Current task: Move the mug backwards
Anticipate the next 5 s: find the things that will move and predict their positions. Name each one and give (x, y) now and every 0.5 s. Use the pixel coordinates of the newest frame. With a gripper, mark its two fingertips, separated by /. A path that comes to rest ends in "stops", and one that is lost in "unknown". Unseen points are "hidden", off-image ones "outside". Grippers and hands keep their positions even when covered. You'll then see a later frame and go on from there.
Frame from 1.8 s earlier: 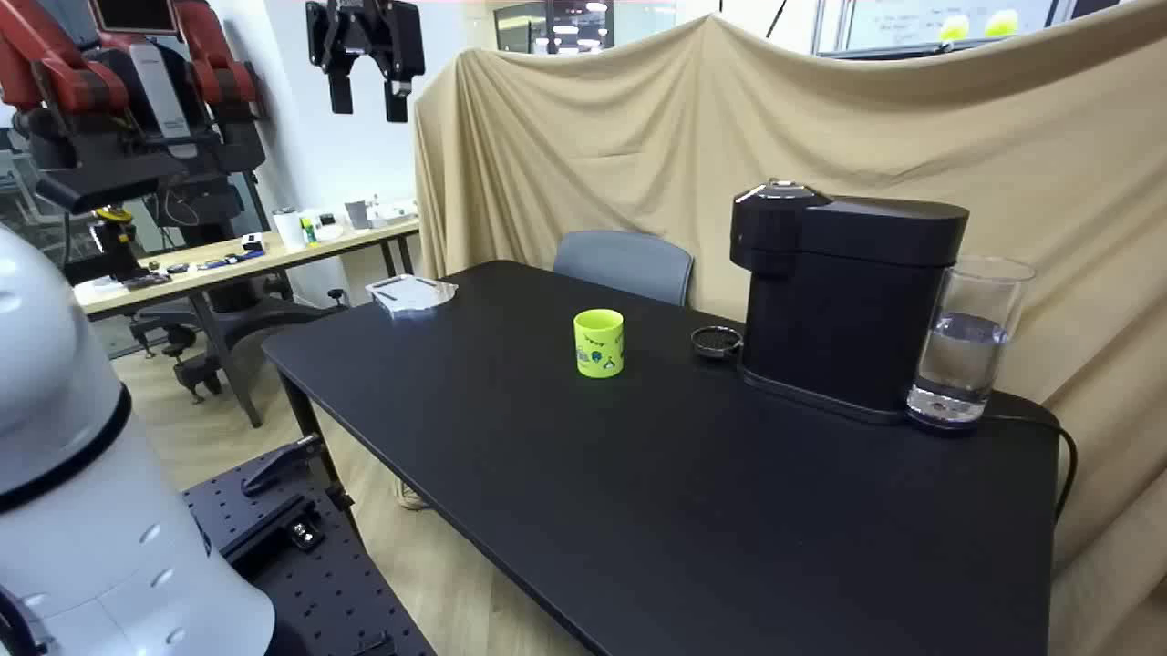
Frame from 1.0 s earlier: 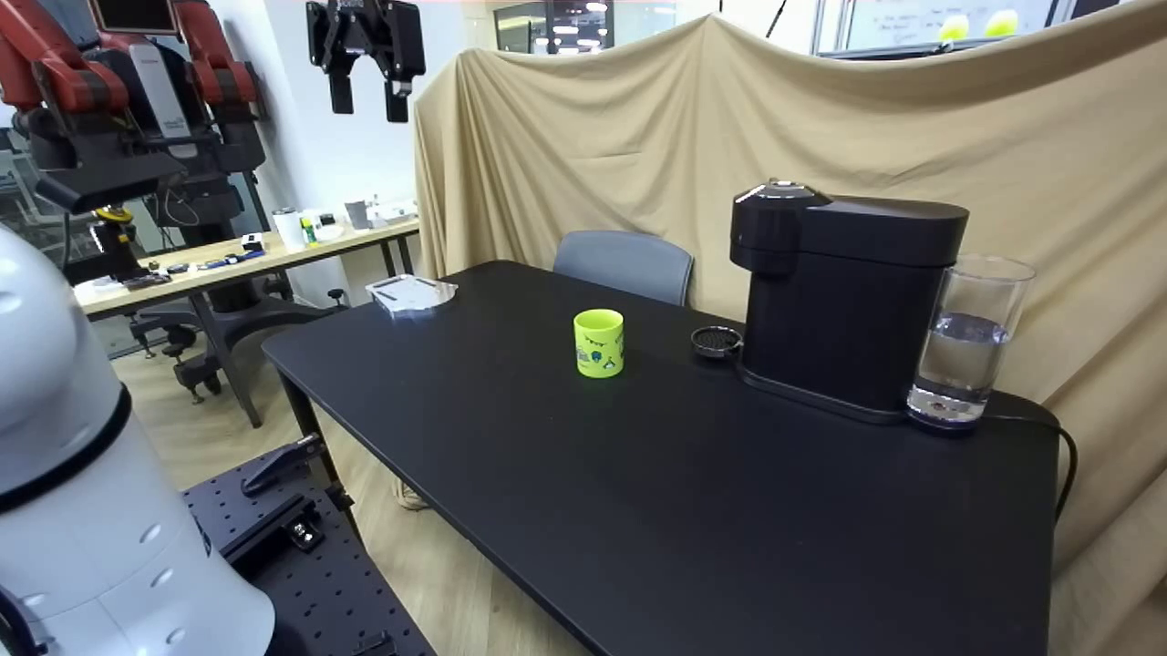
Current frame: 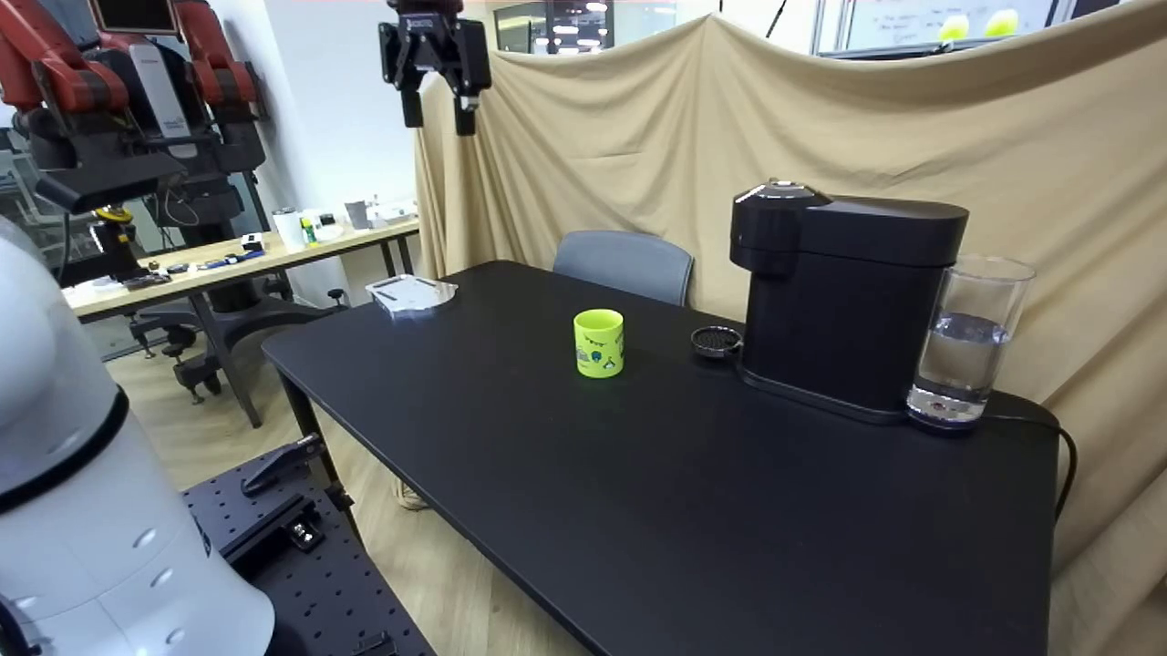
lime green patterned mug: (598, 343) (598, 343) (598, 343) (598, 343) (598, 343) (598, 343) (598, 343) (600, 341) (597, 341) (574, 334) (555, 353)
gripper: (467, 135)/(419, 128) (599, 189)/(551, 186) (629, 216)/(583, 214) (630, 233)/(585, 229) (637, 299)/(593, 290) (644, 324)/(603, 314) (638, 332)/(608, 324) (626, 335)/(617, 332) (621, 334)/(617, 333) (600, 325)/(595, 324) (577, 342)/(573, 341)

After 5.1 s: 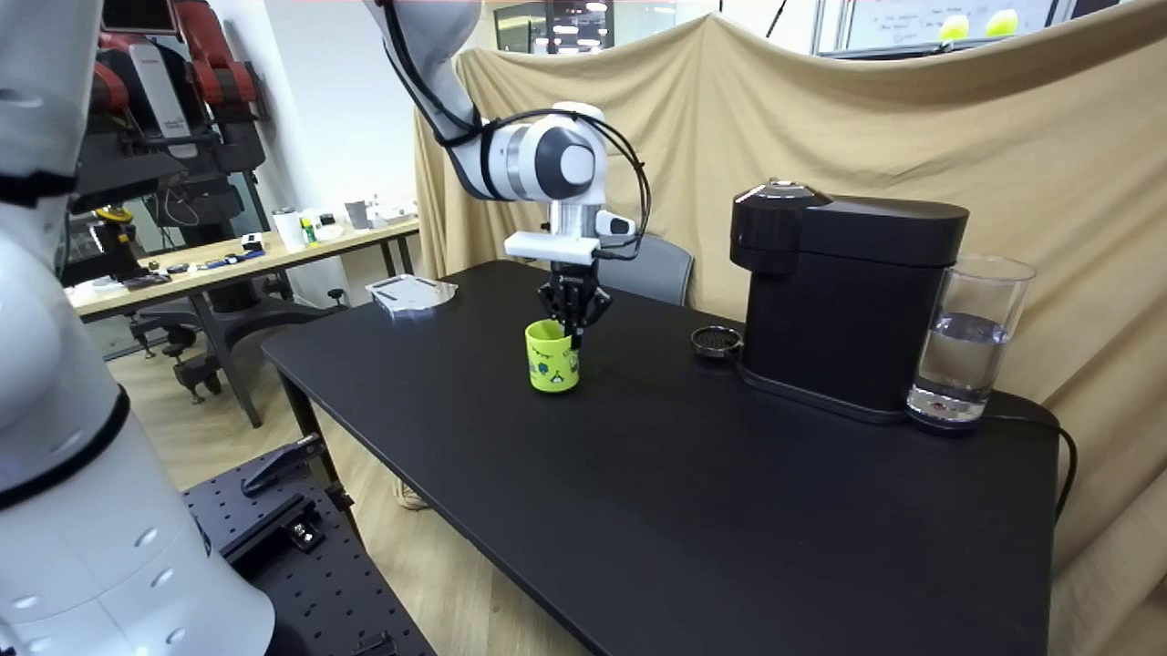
gripper: (576, 346)/(572, 345) (576, 355)/(568, 353) (584, 345)/(551, 338) (579, 320)/(529, 314) (561, 324)/(509, 321) (564, 332)/(515, 332) (557, 350)/(521, 350) (543, 351)/(533, 351) (540, 351)/(535, 351) (544, 338)/(539, 338) (526, 367)/(521, 366)

